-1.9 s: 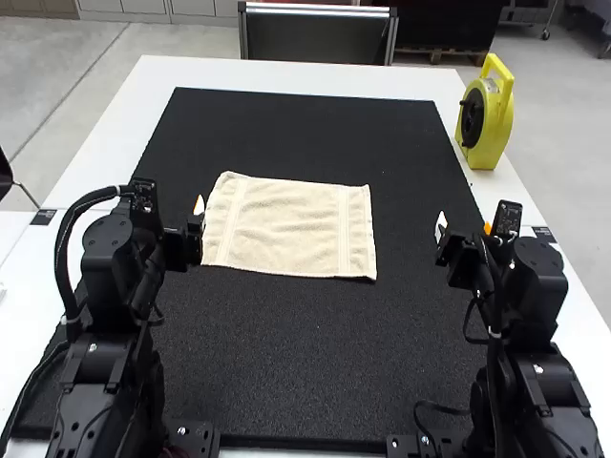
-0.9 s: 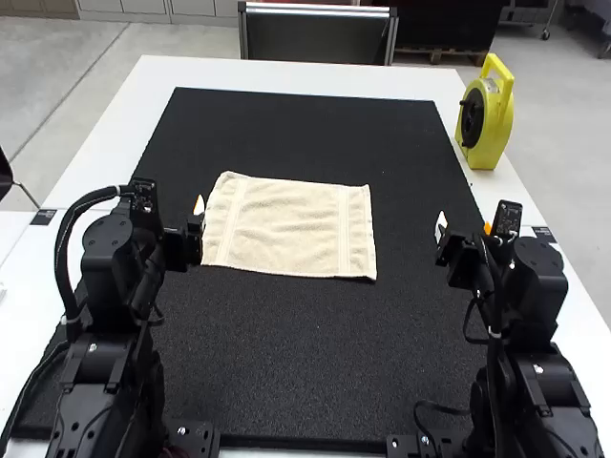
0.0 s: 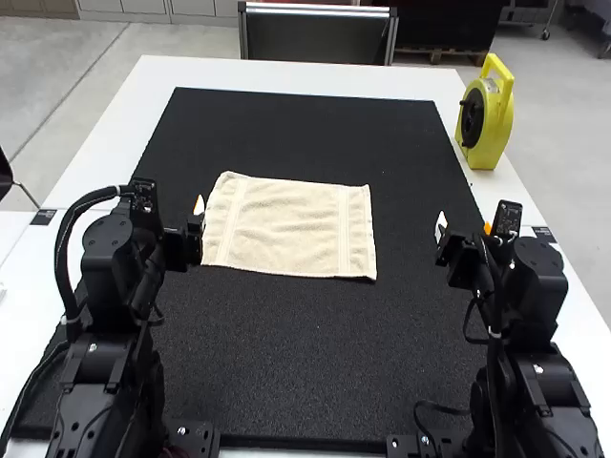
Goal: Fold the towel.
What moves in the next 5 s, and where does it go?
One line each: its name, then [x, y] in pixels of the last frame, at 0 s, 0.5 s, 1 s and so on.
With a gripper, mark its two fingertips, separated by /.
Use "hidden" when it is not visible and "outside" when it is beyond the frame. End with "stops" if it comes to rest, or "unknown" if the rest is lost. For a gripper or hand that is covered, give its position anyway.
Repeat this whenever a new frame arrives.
robot's left gripper: [151, 195]/[199, 198] [149, 187]/[198, 193] [145, 172]/[195, 178] [135, 147]/[188, 153] [130, 88]/[185, 92] [143, 145]/[189, 139] [131, 156]/[174, 147] [150, 166]/[190, 165] [165, 162]/[202, 165] [177, 161]/[211, 165] [180, 165]/[212, 169]
robot's right gripper: [445, 212]/[490, 217] [445, 211]/[491, 215] [454, 201]/[502, 206] [463, 177]/[513, 182] [481, 93]/[533, 103] [457, 112]/[496, 130] [458, 126]/[498, 141] [425, 173]/[459, 183] [405, 186]/[436, 192] [382, 185]/[410, 188] [373, 184]/[400, 186]

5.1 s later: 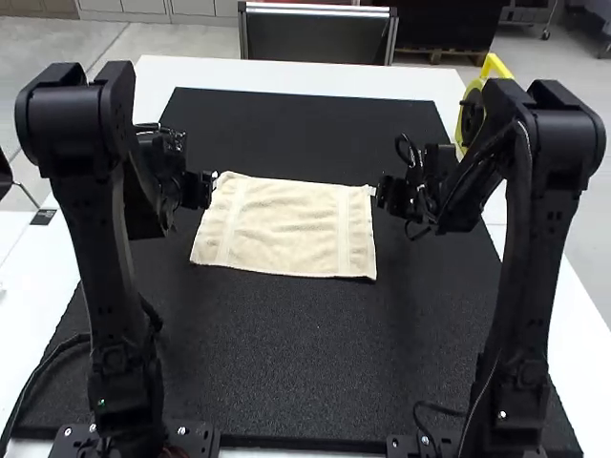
robot's left gripper: [183, 166]/[214, 170] [192, 167]/[221, 172] [195, 151]/[223, 155] [201, 154]/[226, 158] [203, 163]/[228, 168] [204, 161]/[228, 167] [207, 168]/[226, 172] [211, 167]/[228, 171] [221, 166]/[229, 168] [218, 168]/[235, 172] [225, 168]/[225, 168]
robot's right gripper: [372, 185]/[398, 187] [367, 189]/[392, 191] [361, 167]/[386, 168] [357, 171]/[381, 173] [352, 165]/[375, 168] [350, 171]/[373, 176] [355, 173]/[368, 176] [355, 176]/[367, 180] [361, 179]/[364, 180] stops

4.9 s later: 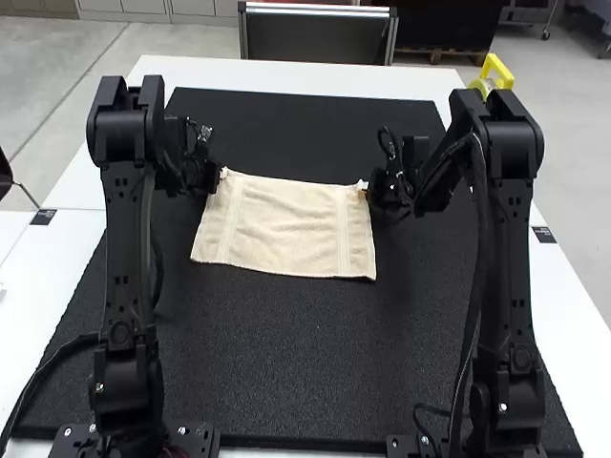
robot's left gripper: [224, 168]/[224, 168] [225, 169]/[225, 169] [226, 173]/[226, 173] [226, 174]/[226, 174] [225, 167]/[225, 167] [212, 170]/[212, 170] [207, 165]/[207, 165] [207, 166]/[207, 166] [207, 168]/[207, 168] [208, 177]/[208, 177] [203, 181]/[203, 181]
robot's right gripper: [361, 179]/[363, 180] [362, 179]/[362, 179] [365, 175]/[365, 175] [371, 175]/[371, 175] [372, 169]/[372, 169] [373, 169]/[373, 169] [374, 169]/[374, 169] [377, 168]/[377, 168] [379, 168]/[379, 168] [381, 183]/[381, 183] [381, 193]/[381, 193]

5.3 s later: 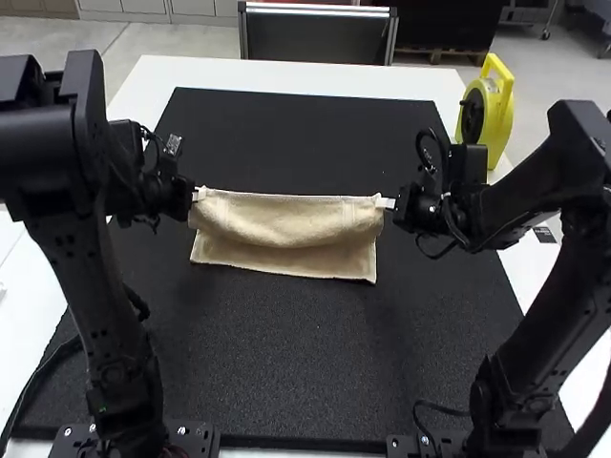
beige towel: [285, 234] [285, 240] [284, 245] stops
robot's left gripper: [202, 189]/[202, 189] [201, 192]/[201, 192] [191, 196]/[208, 202] [177, 182]/[209, 193] [167, 163]/[200, 173] [166, 158]/[200, 169] stops
robot's right gripper: [381, 195]/[381, 195] [381, 208]/[381, 208] [373, 206]/[390, 213] [373, 211]/[395, 220] [373, 226]/[397, 234] [370, 244]/[394, 253] [359, 238]/[383, 244] [356, 237]/[379, 243] [359, 239]/[379, 244] [366, 242]/[378, 245] [370, 246]/[370, 246]

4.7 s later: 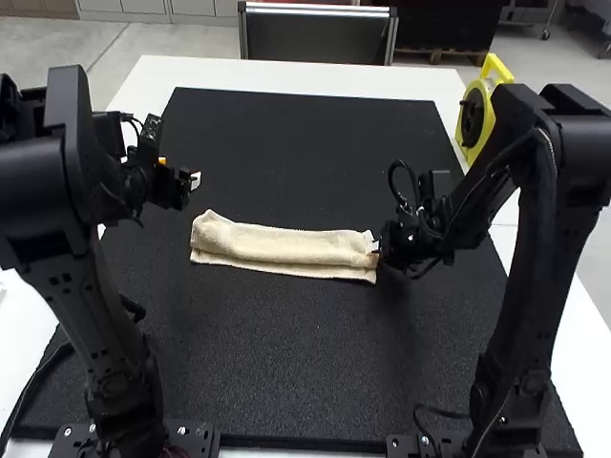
beige towel: [284, 249] [284, 249] [285, 243] [279, 239] [269, 238] [256, 238] [248, 237] [243, 234] [240, 236] stops
robot's left gripper: [164, 161]/[197, 170] [164, 156]/[198, 166] [166, 165]/[200, 174] [166, 165]/[200, 175] [163, 165]/[196, 173] [135, 166]/[172, 172] [135, 166]/[173, 173] [136, 169]/[173, 175] [136, 169]/[174, 175] [131, 170]/[169, 175] [131, 165]/[169, 172]
robot's right gripper: [369, 245]/[374, 246] [370, 245]/[370, 245] [371, 214]/[371, 214] [347, 196]/[347, 196] [307, 195]/[307, 195] [271, 199]/[271, 199] [249, 201]/[249, 201] [236, 193]/[236, 193] [227, 186]/[227, 186] [212, 184]/[231, 182] [238, 162]/[256, 164]

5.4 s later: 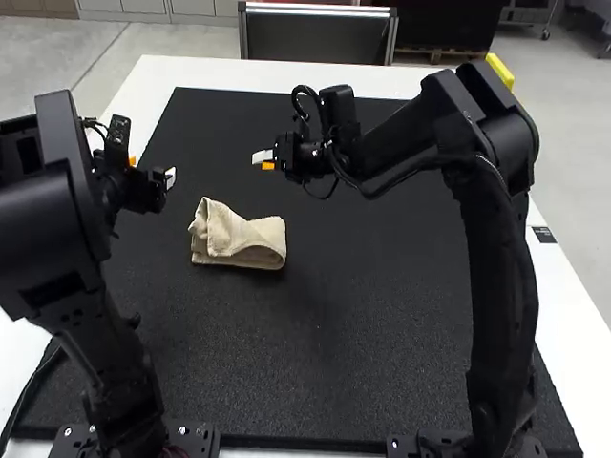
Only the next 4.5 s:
robot's left gripper: [134, 159]/[172, 166] [134, 160]/[172, 167] [135, 160]/[172, 167] [135, 161]/[173, 167] [134, 165]/[171, 171] [130, 170]/[167, 174] [131, 169]/[168, 174] [133, 177]/[170, 181] stops
robot's right gripper: [254, 152]/[264, 155] [263, 176]/[263, 176] [255, 215]/[255, 215] [247, 228]/[247, 228] [229, 236]/[230, 236] [219, 225]/[219, 225] [209, 234]/[209, 234] [196, 219]/[196, 219] [195, 208]/[195, 208] [209, 194]/[218, 195]

